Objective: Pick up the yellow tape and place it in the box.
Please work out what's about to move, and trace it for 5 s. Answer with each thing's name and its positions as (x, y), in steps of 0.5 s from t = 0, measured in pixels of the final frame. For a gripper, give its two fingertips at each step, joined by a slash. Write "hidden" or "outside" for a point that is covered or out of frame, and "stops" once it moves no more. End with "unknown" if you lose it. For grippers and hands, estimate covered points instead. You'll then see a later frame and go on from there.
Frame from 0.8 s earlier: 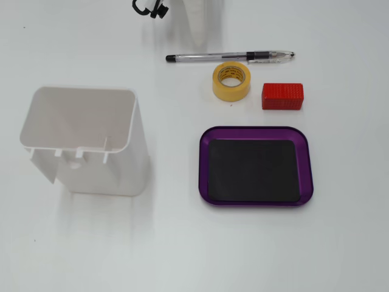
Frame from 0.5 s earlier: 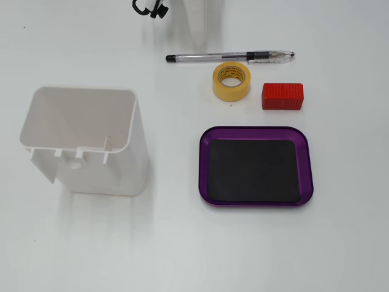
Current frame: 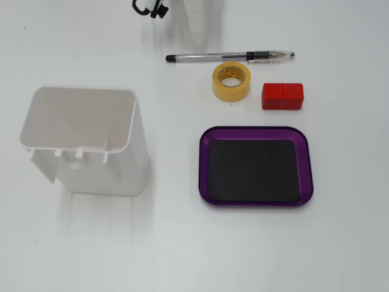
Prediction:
yellow tape roll: (231, 82) (231, 82) (231, 82) (231, 82) (231, 82) (231, 82) (231, 80) (242, 78) (264, 98) (262, 140) (263, 162)
white robot gripper: (199, 46)/(198, 42) (196, 51)/(195, 45) (202, 54)/(201, 48) (212, 59)/(209, 51) (220, 67)/(215, 57) (228, 74)/(222, 63) (231, 78)/(226, 68) (239, 78)/(236, 72) (261, 97)/(257, 91) (258, 137)/(256, 130) (247, 132)/(243, 117)

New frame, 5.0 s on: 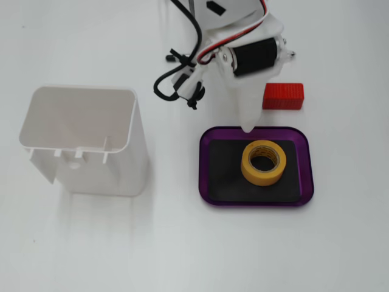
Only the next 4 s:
white robot gripper: (247, 132)/(243, 117) outside outside outside (213, 48)/(211, 43) stops

